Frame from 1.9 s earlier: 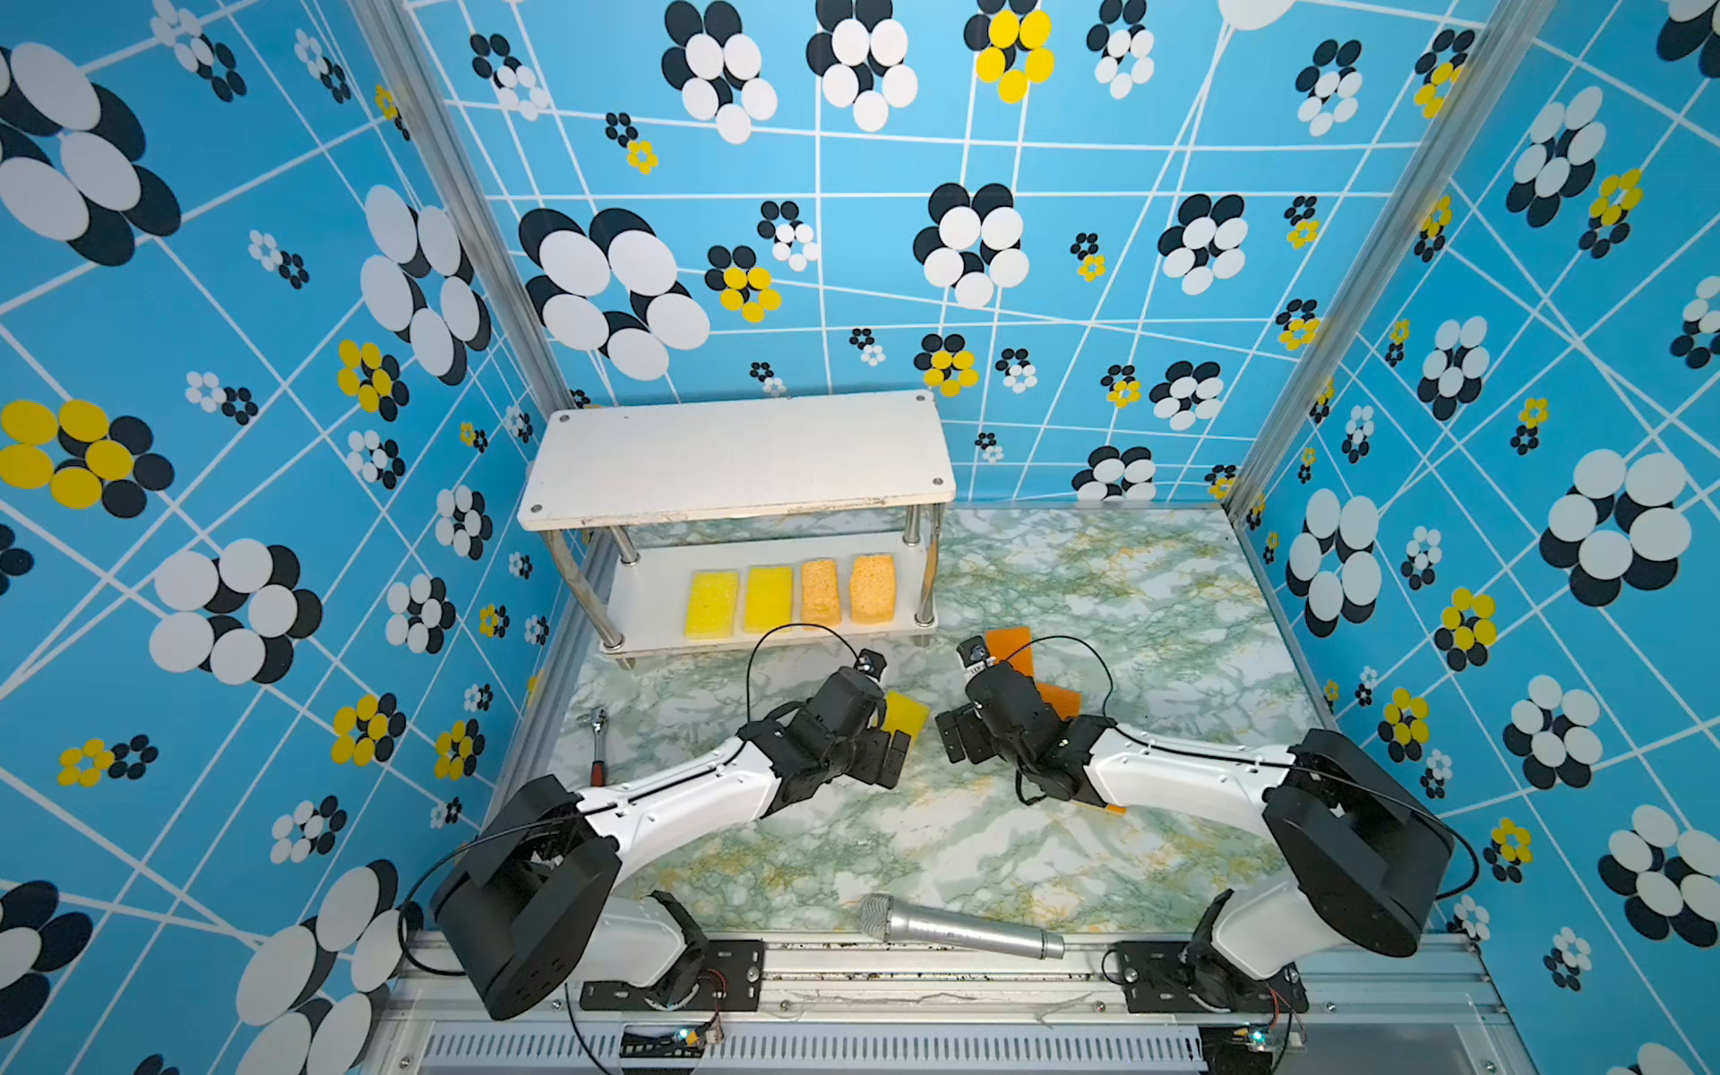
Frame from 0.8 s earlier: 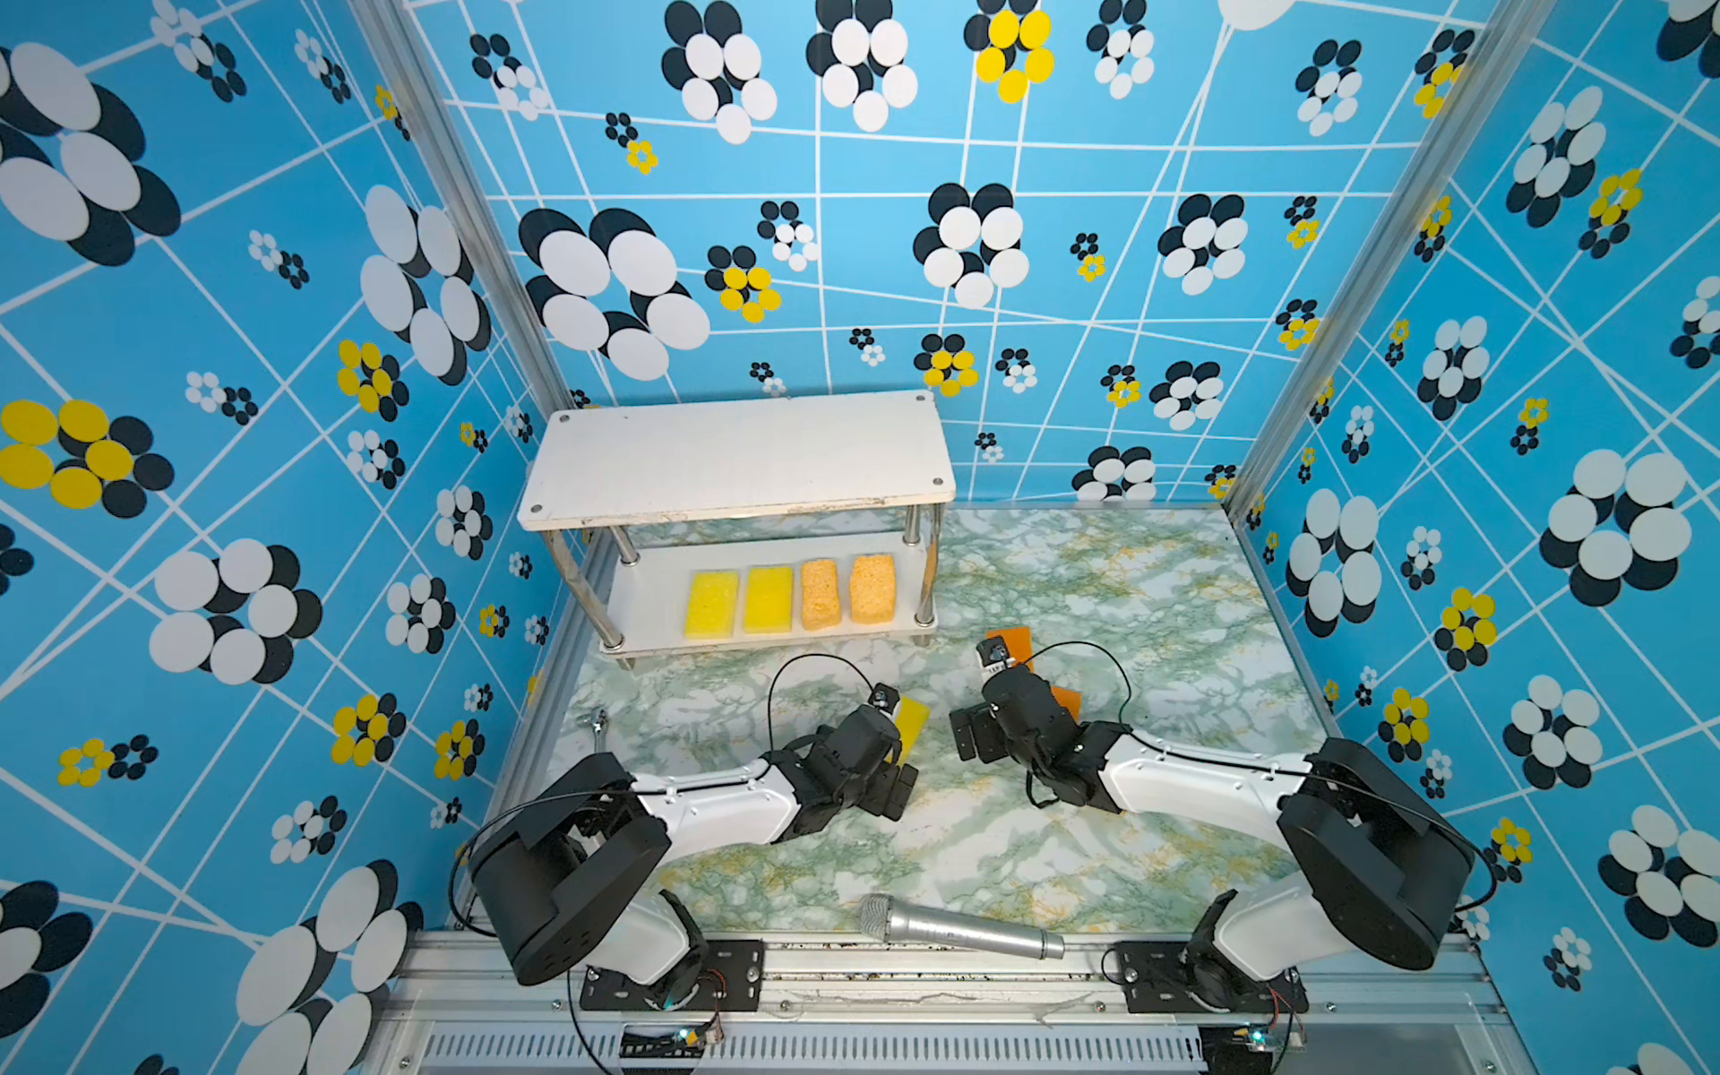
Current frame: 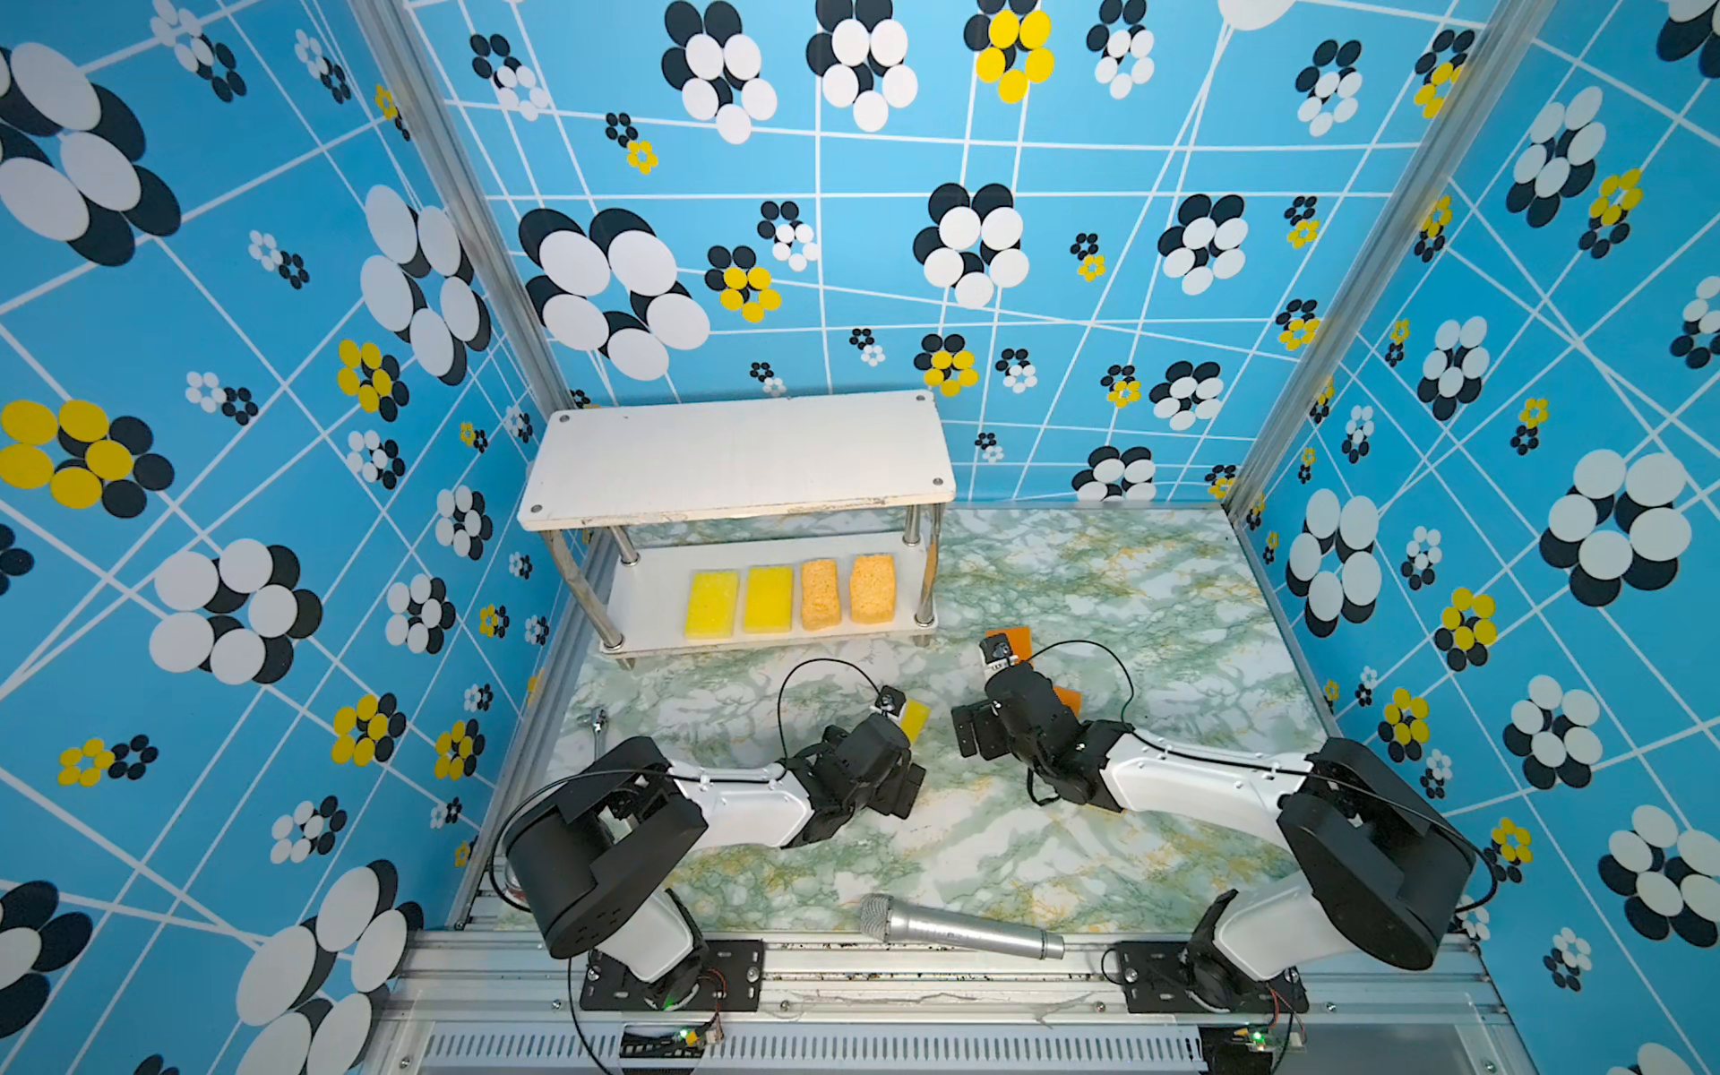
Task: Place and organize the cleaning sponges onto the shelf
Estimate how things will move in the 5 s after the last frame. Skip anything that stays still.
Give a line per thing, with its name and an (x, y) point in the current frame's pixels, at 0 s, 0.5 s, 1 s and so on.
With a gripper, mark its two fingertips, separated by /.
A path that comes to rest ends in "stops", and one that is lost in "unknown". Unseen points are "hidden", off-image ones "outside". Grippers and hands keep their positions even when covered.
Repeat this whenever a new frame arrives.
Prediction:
yellow sponge: (906, 728) (908, 726) (905, 726) (885, 711) (822, 677) (755, 648) (701, 626) (667, 612) stops
robot's left gripper: (855, 743)/(914, 772) (864, 743)/(909, 765) (863, 746)/(905, 766) (852, 731)/(891, 747) (783, 696)/(827, 703) (725, 667)/(771, 670) (663, 646)/(710, 641) (649, 640)/(694, 636) (641, 640)/(685, 635) stops

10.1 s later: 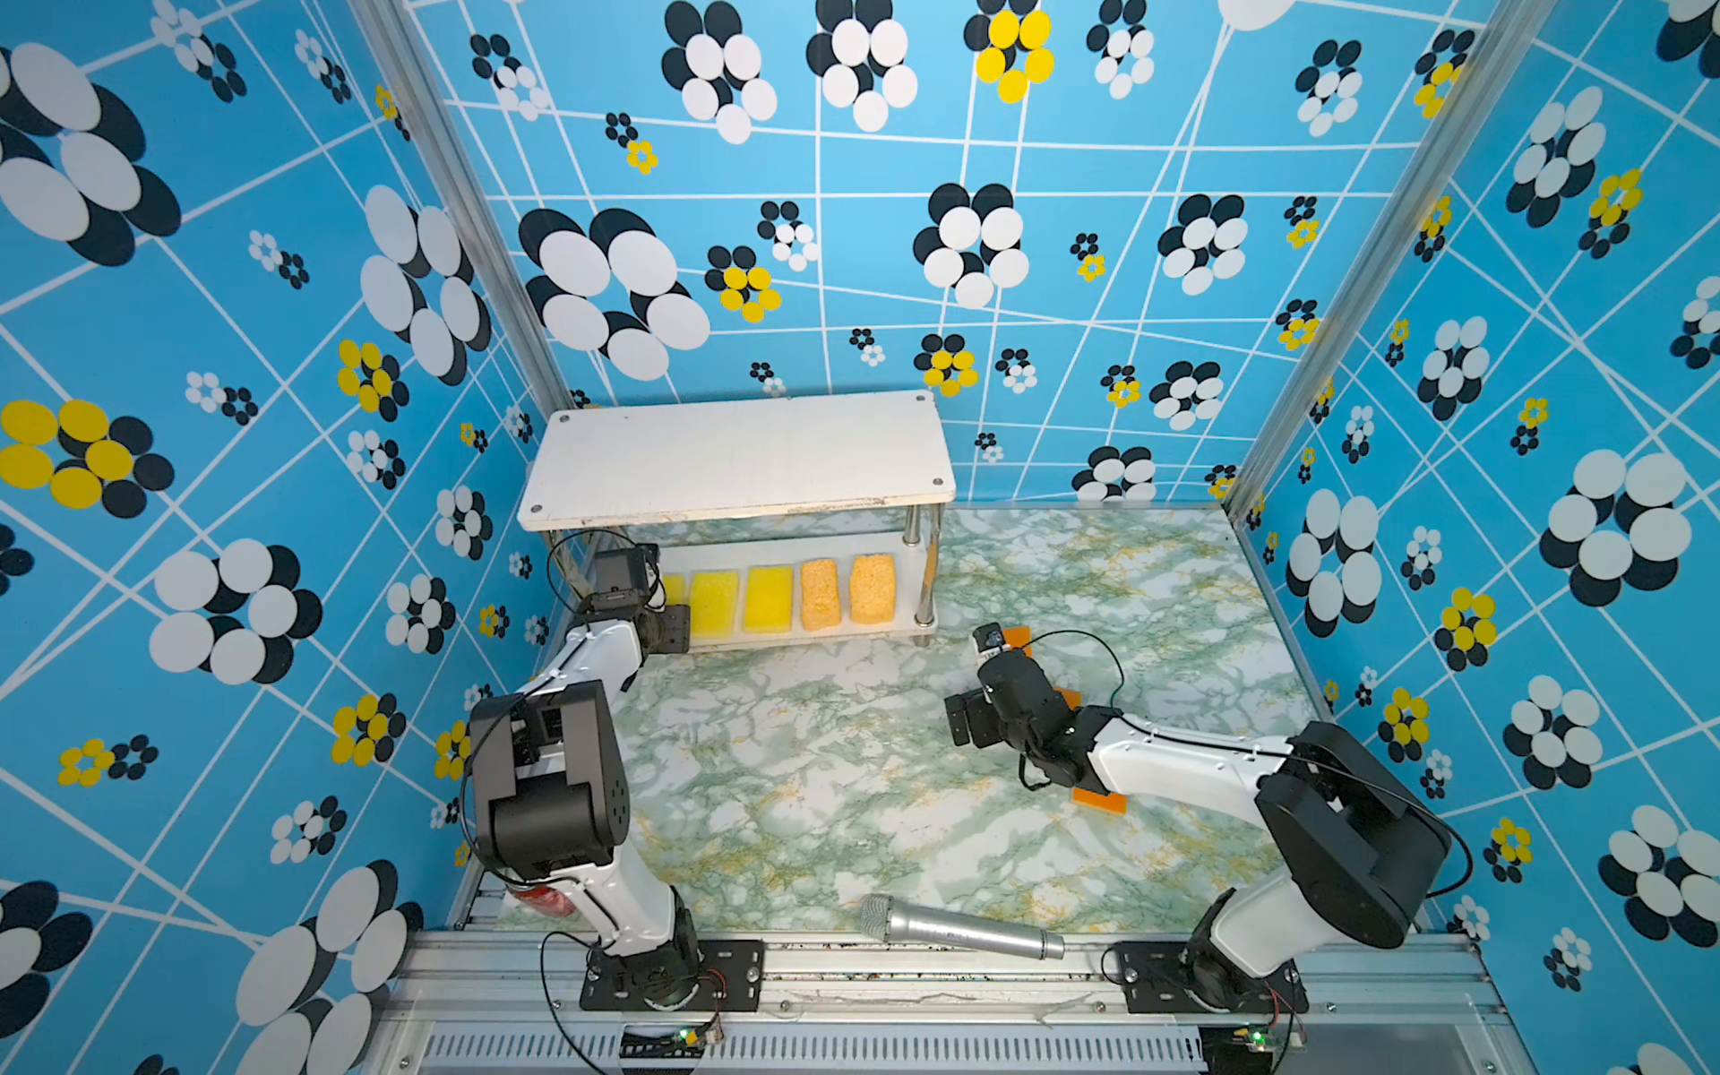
robot's left gripper: (634, 627)/(680, 627) (632, 626)/(683, 625) (633, 626)/(685, 625) (635, 626)/(685, 625) (635, 628)/(686, 626) (635, 631)/(685, 629) (632, 629)/(683, 626) (655, 629)/(712, 631) (706, 633)/(776, 638) (730, 658)/(795, 662) (734, 660)/(798, 663)
robot's right gripper: (948, 702)/(1009, 683) (948, 702)/(1009, 683) (948, 702)/(1009, 683) (948, 702)/(1009, 683) (948, 702)/(1009, 683) (948, 702)/(1009, 683) (948, 701)/(1009, 683) (958, 688)/(1020, 672) (979, 657)/(1035, 656) (977, 654)/(1033, 657) (957, 663)/(1007, 669)

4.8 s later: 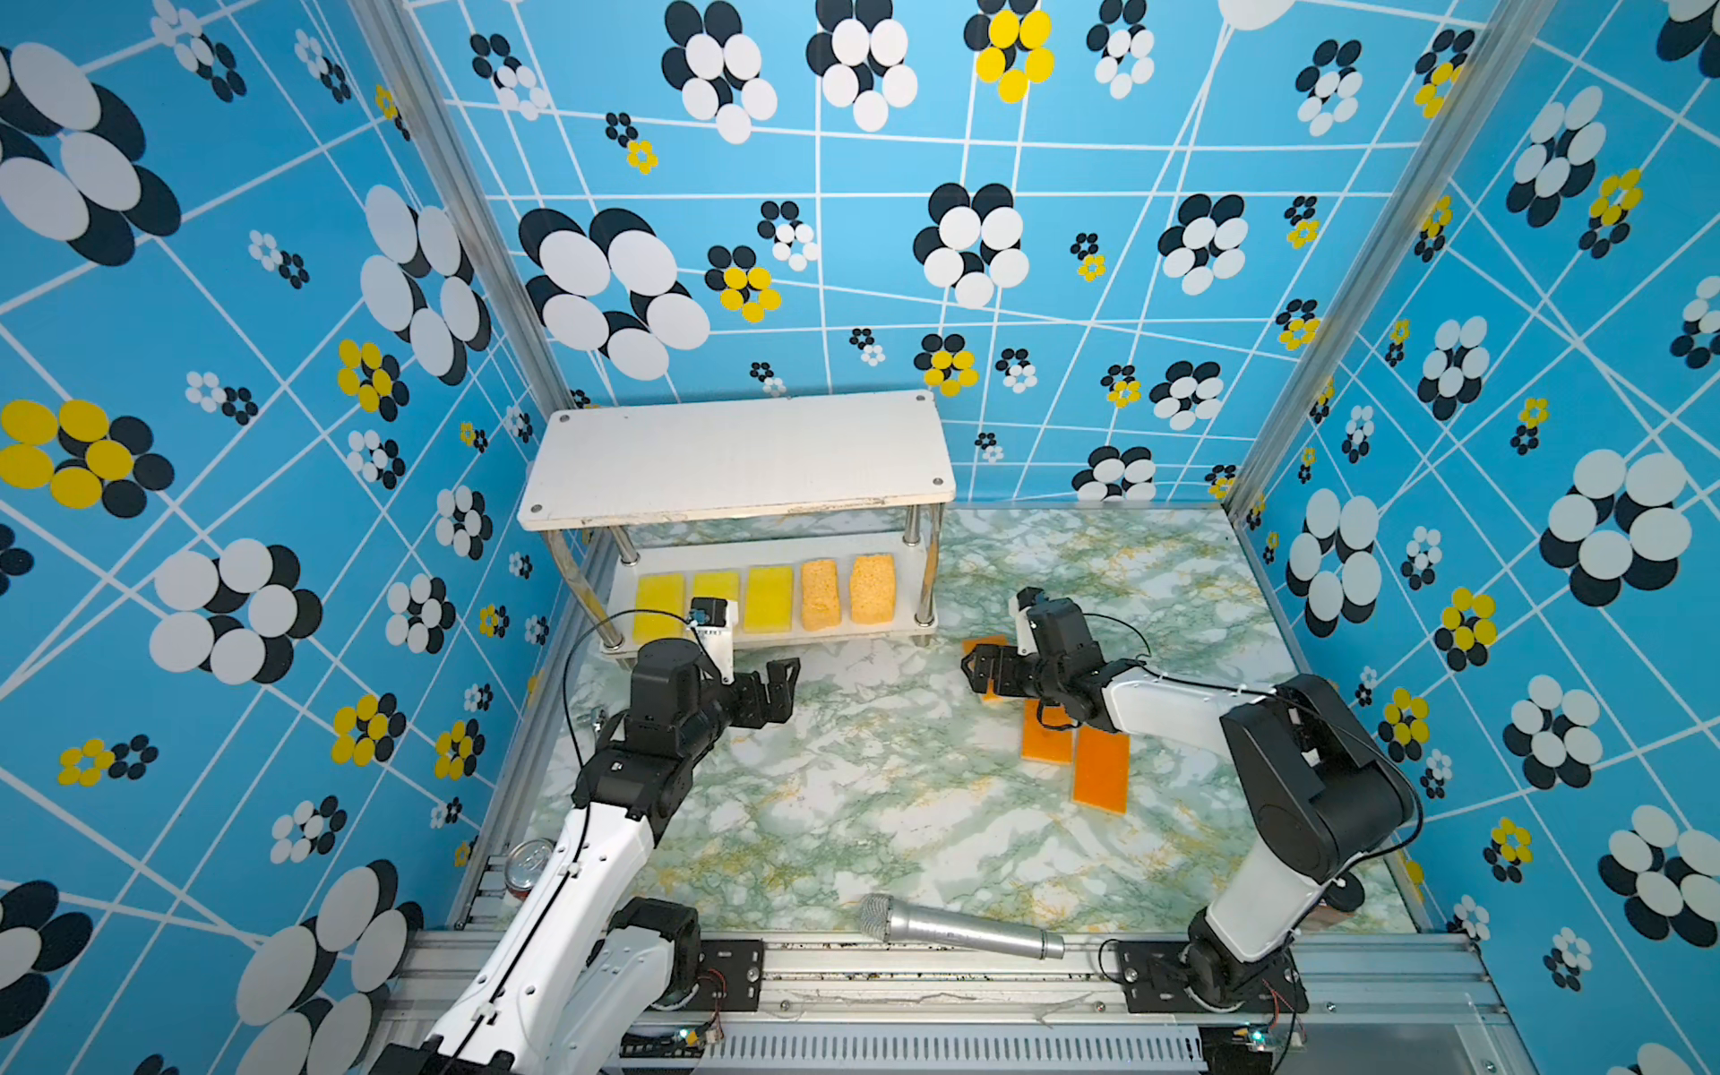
flat orange sponge: (997, 669) (979, 685) (967, 695) (965, 693) (962, 693) (952, 693) (951, 693) (951, 693) (932, 696) (913, 698) (906, 696)
robot's left gripper: (734, 660)/(798, 663) (736, 659)/(800, 663) (743, 661)/(806, 664) (754, 659)/(816, 663) (758, 660)/(819, 664) (756, 661)/(817, 665) (756, 667)/(817, 670) (759, 669)/(820, 672) (760, 669)/(821, 673) (763, 672)/(824, 676) (799, 694)/(857, 707)
robot's right gripper: (963, 663)/(1016, 668) (947, 679)/(994, 683) (958, 684)/(1008, 683) (977, 712)/(1030, 710) (945, 695)/(1000, 690) (921, 701)/(971, 694) (921, 710)/(972, 701) (933, 705)/(987, 696) (923, 708)/(976, 700) (886, 724)/(930, 715) (922, 693)/(966, 686)

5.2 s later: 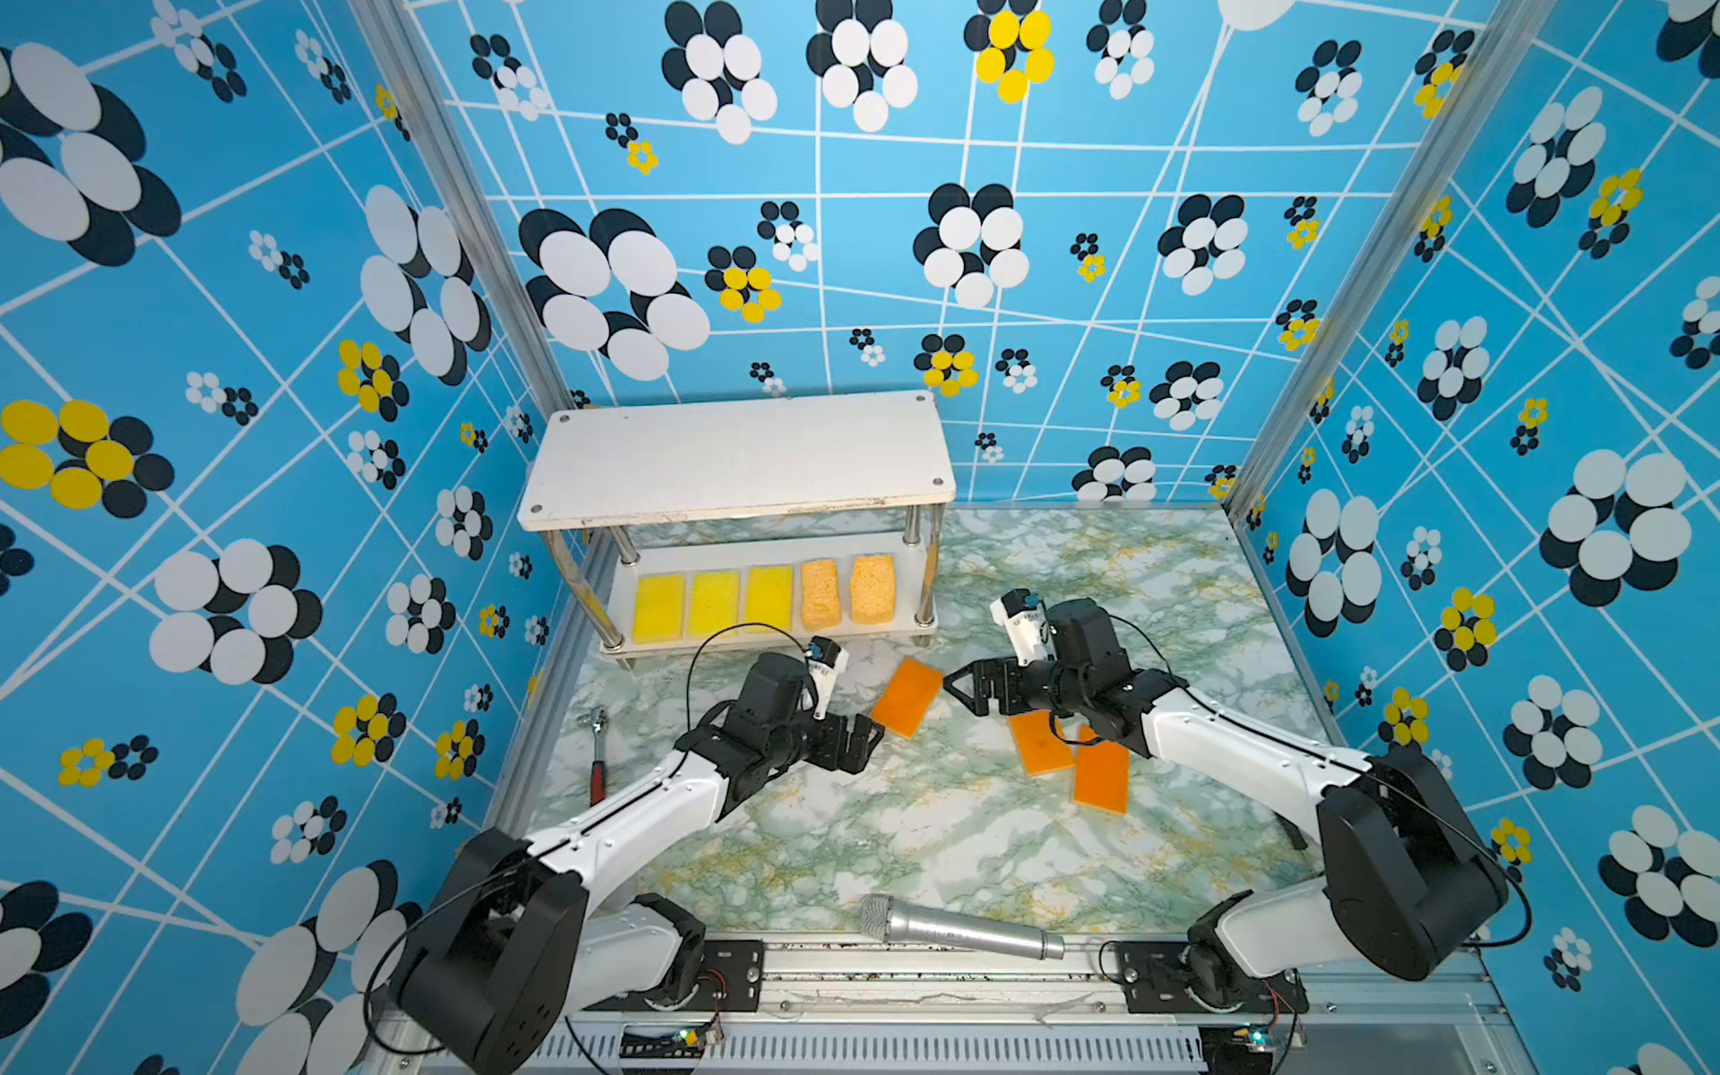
flat orange sponge: (906, 696) (911, 696) (914, 696) (915, 697) (916, 699) (916, 699) (919, 696) (916, 696) (916, 693) (918, 686) (927, 637)
robot's left gripper: (827, 713)/(882, 731) (876, 705)/(929, 734) (872, 694)/(925, 724) (874, 696)/(927, 726) (878, 696)/(931, 727) (872, 701)/(926, 732) (876, 700)/(927, 731) (882, 702)/(925, 728) (886, 705)/(920, 725) (885, 702)/(916, 720) (896, 657)/(930, 677)
robot's right gripper: (945, 683)/(990, 676) (970, 680)/(1018, 675) (976, 682)/(1025, 678) stops

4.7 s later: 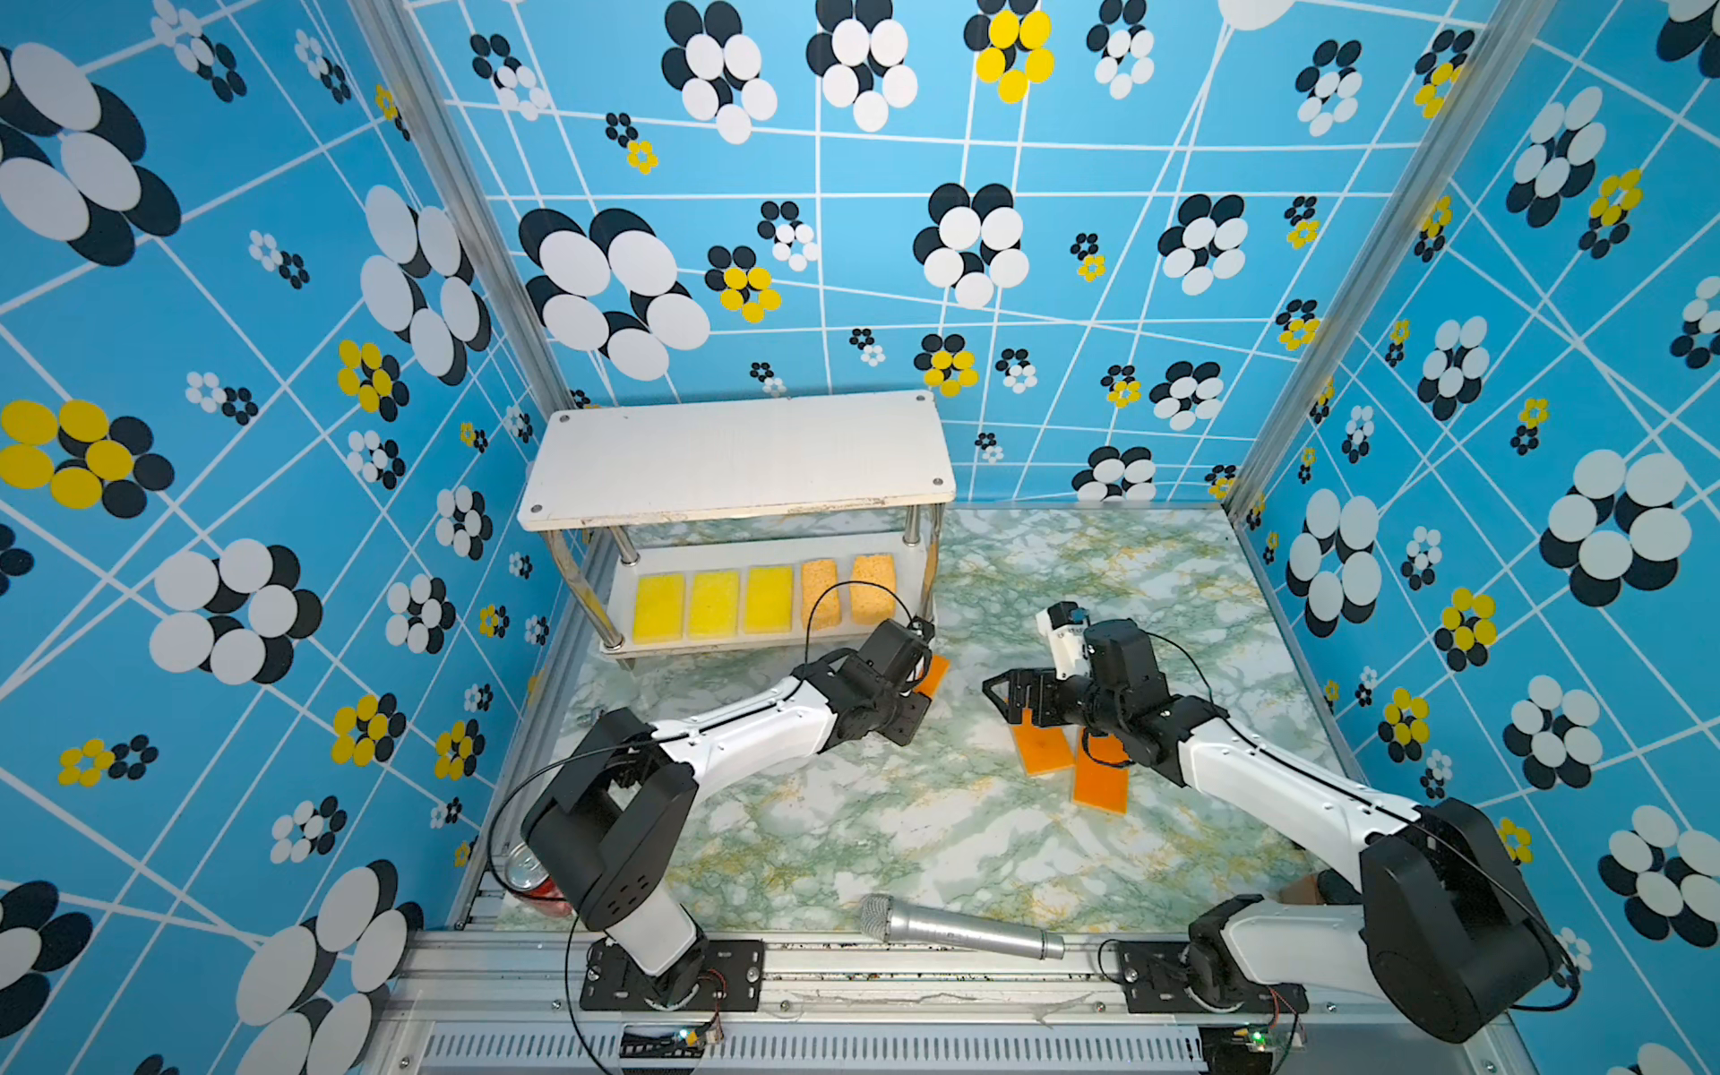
flat orange sponge: (919, 683) (933, 607) (927, 521) (865, 418) (855, 399) (860, 412) (860, 419) (857, 419) (855, 419) (857, 431) (861, 442)
robot's left gripper: (888, 694)/(920, 712) (898, 622)/(933, 643) (895, 539)/(936, 562) (827, 430)/(874, 437) (833, 440)/(878, 439) (833, 449)/(878, 447) stops

